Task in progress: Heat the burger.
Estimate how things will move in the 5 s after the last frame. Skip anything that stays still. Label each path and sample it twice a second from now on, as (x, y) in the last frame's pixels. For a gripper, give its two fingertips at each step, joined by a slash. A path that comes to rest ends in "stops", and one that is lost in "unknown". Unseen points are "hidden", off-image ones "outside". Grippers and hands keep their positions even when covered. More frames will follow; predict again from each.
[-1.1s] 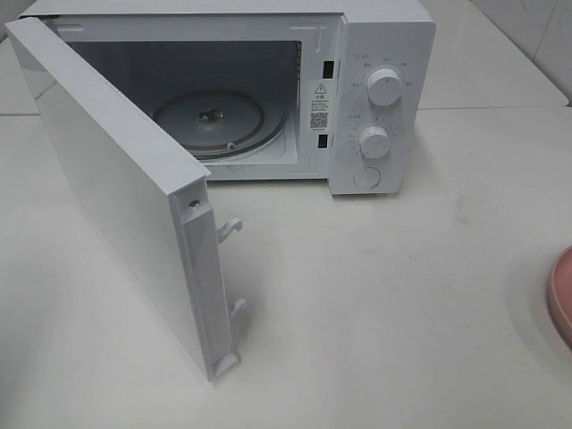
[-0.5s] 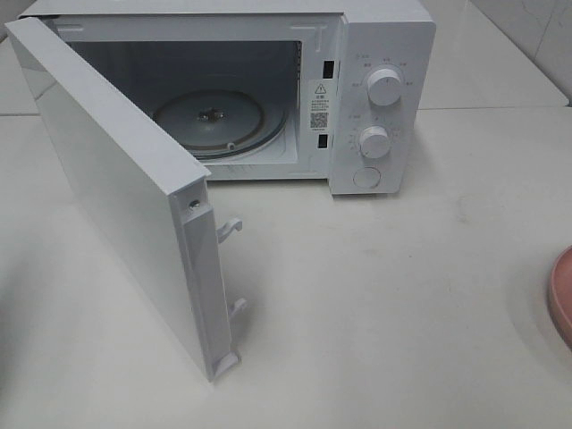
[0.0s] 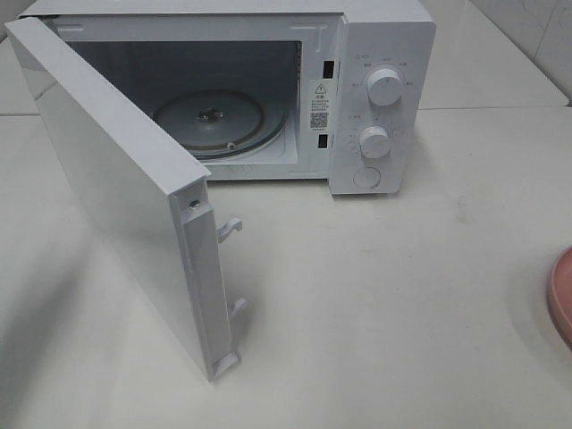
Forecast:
white microwave door: (129, 193) (129, 193) (170, 154) (181, 116) (181, 111) (181, 108) stops
black robot gripper: outside (73, 180)/(69, 132) (152, 164)/(138, 127) (234, 139)/(201, 107) (301, 117)/(261, 92) (338, 113)/(297, 93) (346, 112)/(304, 95) (340, 180)/(322, 145) (269, 233)/(271, 179) (197, 241)/(202, 180) outside

